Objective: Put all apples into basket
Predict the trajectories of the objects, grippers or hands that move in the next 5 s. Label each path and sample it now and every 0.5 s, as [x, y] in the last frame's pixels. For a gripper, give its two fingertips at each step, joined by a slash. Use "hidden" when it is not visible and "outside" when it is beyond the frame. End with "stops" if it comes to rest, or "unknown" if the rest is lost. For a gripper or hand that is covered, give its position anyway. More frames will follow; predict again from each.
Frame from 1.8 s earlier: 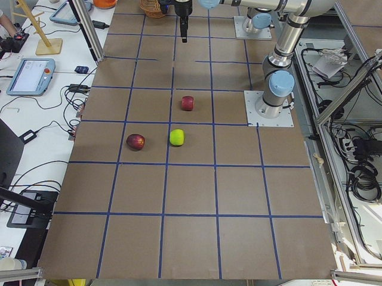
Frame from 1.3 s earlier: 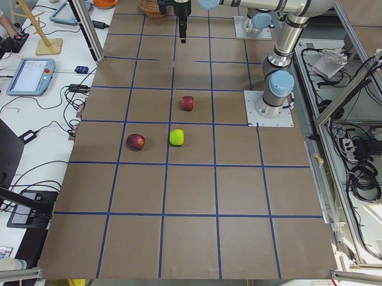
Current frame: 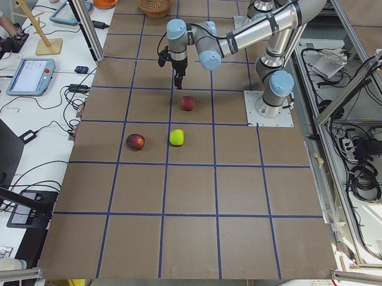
red apple: [187, 103] [187, 103] [186, 102] [185, 102] [183, 94] [178, 74] [173, 55] [173, 54] [173, 55] hidden hidden
robot's left gripper: [180, 89]/[183, 76] [183, 102]/[187, 91] [187, 108]/[191, 96] [189, 111]/[191, 101] [182, 98]/[182, 89] [177, 63]/[174, 55] [177, 58]/[174, 51] [174, 56]/[171, 46] [174, 69]/[173, 58] [171, 97]/[175, 84] [170, 130]/[177, 117]
robot's right gripper: outside outside outside outside outside outside outside outside [171, 8]/[171, 0] [165, 37]/[165, 28] [167, 52]/[167, 44]

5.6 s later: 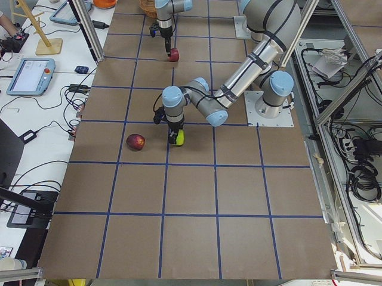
red apple: [173, 55] [173, 55] [173, 55] hidden hidden hidden hidden hidden [149, 1] stops
green apple: [177, 137] [175, 130] [172, 112] [167, 76] [172, 59] [174, 52] stops
dark red apple: [135, 142] [135, 142] [135, 142] [135, 142] [135, 142] [135, 142] [135, 142] [135, 142] [136, 141] [139, 136] [142, 131]
robot's left gripper: [175, 144]/[181, 130] [175, 144]/[180, 131] [170, 119]/[172, 107] [166, 78]/[166, 67] [173, 57]/[171, 47] [174, 57]/[172, 47] [166, 62]/[165, 50] [150, 98]/[154, 84] [131, 128]/[141, 115] [129, 146]/[141, 134] [135, 149]/[145, 137]
robot's right gripper: [169, 57]/[169, 49] [173, 60]/[173, 52] [171, 61]/[171, 54] [170, 32]/[170, 25] outside outside outside outside outside [160, 15]/[162, 7] [169, 39]/[171, 30]

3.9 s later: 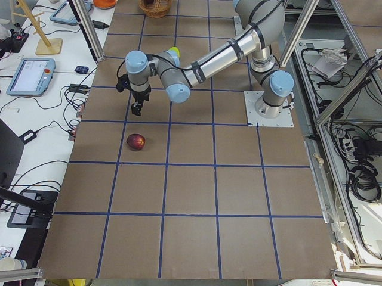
green apple: [174, 54] [174, 54] [174, 54] [174, 54] [172, 53] [171, 53] [169, 52] [165, 31] [161, 12] hidden hidden
dark red apple: [135, 142] [139, 137] [142, 132] [145, 127] [153, 106] [161, 84] [170, 62] [174, 57] [178, 55] [183, 56] [188, 57]
robot's left gripper: [134, 123]/[143, 109] [128, 144]/[140, 132] [134, 150]/[145, 138] [144, 137]/[150, 126] [166, 110]/[168, 98] [173, 83]/[173, 73] [174, 67]/[172, 58] [176, 63]/[174, 54] [180, 62]/[180, 53] [176, 59]/[175, 48] [176, 49]/[177, 38]
robot's right gripper: outside [159, 8]/[161, 0] [166, 35]/[169, 26] [172, 46]/[175, 39] [174, 54]/[176, 47] [174, 61]/[176, 53] [170, 61]/[171, 53] [165, 42]/[168, 35] [159, 14]/[161, 7] outside outside

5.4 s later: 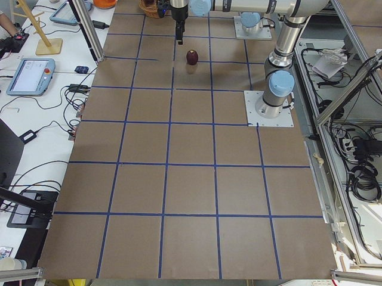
dark red apple: [192, 57] [192, 57] [192, 57] [192, 57] [192, 57] [192, 57] [192, 57] [192, 57] [192, 57] [186, 50] [179, 43]
robot's right gripper: [158, 1]/outside [158, 0]/outside outside [159, 17]/[162, 8] [171, 40]/[175, 32] [180, 53]/[183, 44] [185, 57]/[188, 49] [188, 59]/[190, 51] [190, 62]/[192, 53] [190, 63]/[193, 55] [184, 57]/[187, 50]

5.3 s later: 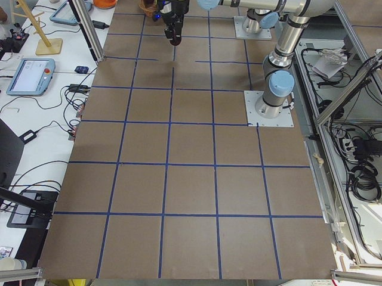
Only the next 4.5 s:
dark red apple: [175, 39] [170, 27] [164, 14] [160, 5] stops
robot's right gripper: [173, 43]/[177, 37] [157, 15]/[162, 9] outside [153, 3]/outside [153, 6]/outside outside outside outside outside outside

